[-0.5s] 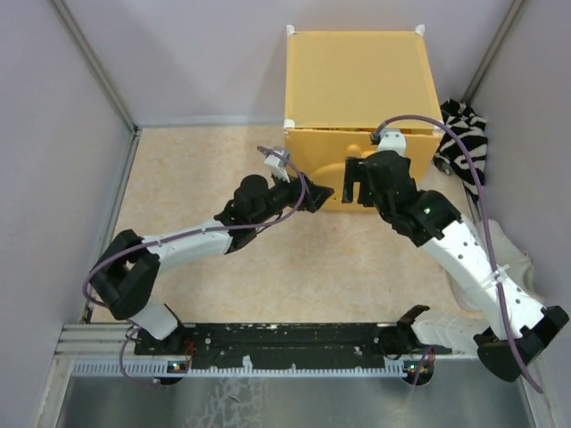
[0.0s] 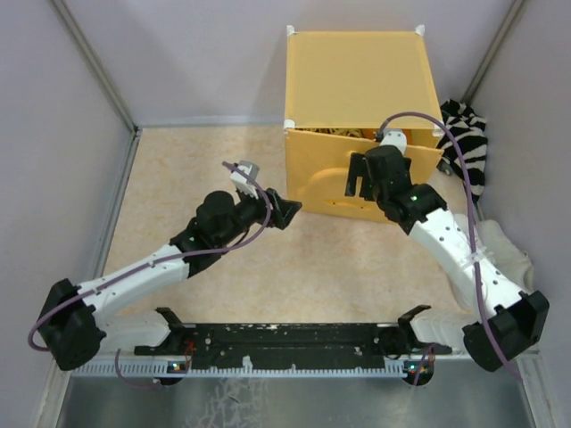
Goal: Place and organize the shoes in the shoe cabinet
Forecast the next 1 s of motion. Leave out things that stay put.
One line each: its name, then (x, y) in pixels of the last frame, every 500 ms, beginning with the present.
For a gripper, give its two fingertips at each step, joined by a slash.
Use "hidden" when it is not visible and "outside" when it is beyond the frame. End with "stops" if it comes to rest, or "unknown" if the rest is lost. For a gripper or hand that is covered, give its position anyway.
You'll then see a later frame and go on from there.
robot's left gripper: (277, 193)/(300, 202) (251, 203)/(276, 211) (247, 205)/(274, 214)

